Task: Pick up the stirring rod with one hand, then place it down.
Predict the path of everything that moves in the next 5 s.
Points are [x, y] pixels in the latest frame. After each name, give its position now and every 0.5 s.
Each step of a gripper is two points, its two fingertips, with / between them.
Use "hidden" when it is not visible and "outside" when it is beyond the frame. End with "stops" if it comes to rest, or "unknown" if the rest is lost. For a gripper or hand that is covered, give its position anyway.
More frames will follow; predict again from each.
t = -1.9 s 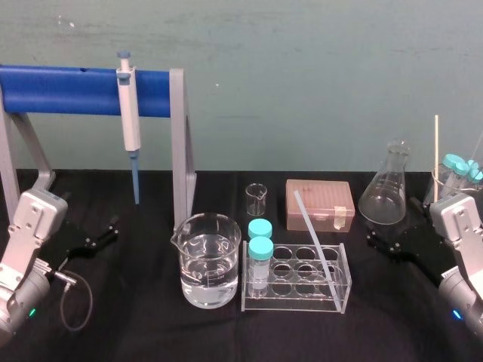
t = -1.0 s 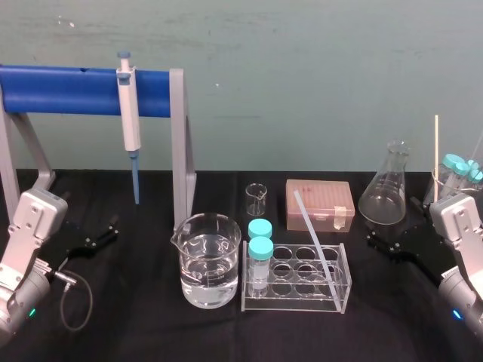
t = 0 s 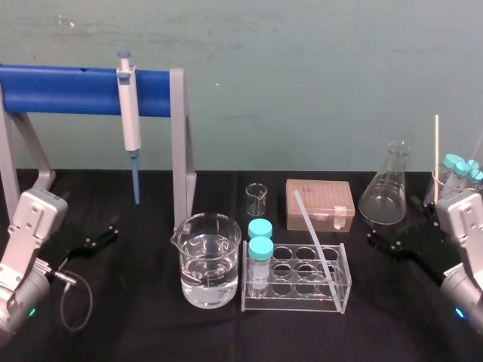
translucent white stirring rod: [318, 250] [316, 250] [315, 250] [315, 250] [315, 250] [315, 250] [315, 250] [320, 244] [321, 231] [339, 202] [356, 172]
robot's right gripper: [365, 220]/[407, 199] [349, 214]/[384, 199] [312, 232]/[341, 208] [290, 239]/[316, 215] [287, 238]/[313, 214] [292, 233]/[308, 218] [301, 227]/[305, 224] [304, 221]/[307, 219] [314, 208]/[316, 206] [325, 209]/[328, 206] [356, 146]/[359, 144]

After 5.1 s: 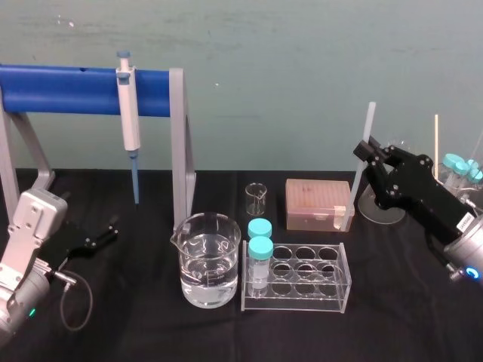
translucent white stirring rod: [359, 167] [360, 165] [359, 167] [359, 169] [359, 172] [358, 173] [356, 176] [355, 178] [352, 200] [350, 201] [345, 215]
robot's right gripper: [357, 143]/[360, 140] [357, 142]/[360, 140] [357, 144]/[360, 142] [357, 146]/[360, 144] [357, 148]/[360, 146] [355, 150]/[358, 148] [353, 153]/[356, 150] [351, 154]/[354, 152] [348, 181]/[351, 178] [352, 179]/[354, 177] [344, 194]/[347, 191]

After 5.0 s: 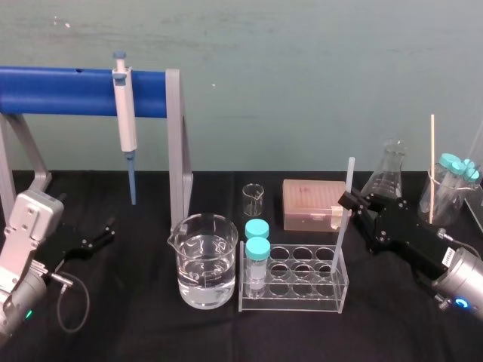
translucent white stirring rod: [345, 215] [337, 220] [331, 236] [331, 242] [333, 246] [323, 250] [316, 252] stops
robot's right gripper: [344, 194]/[347, 191] [336, 201]/[338, 198] [328, 217]/[330, 214] [327, 223]/[329, 220] [325, 227]/[327, 225] [320, 229]/[328, 220] [313, 234]/[332, 214] [341, 199]/[375, 180] [367, 213]/[406, 207] [364, 221]/[403, 215] [365, 220]/[404, 214]

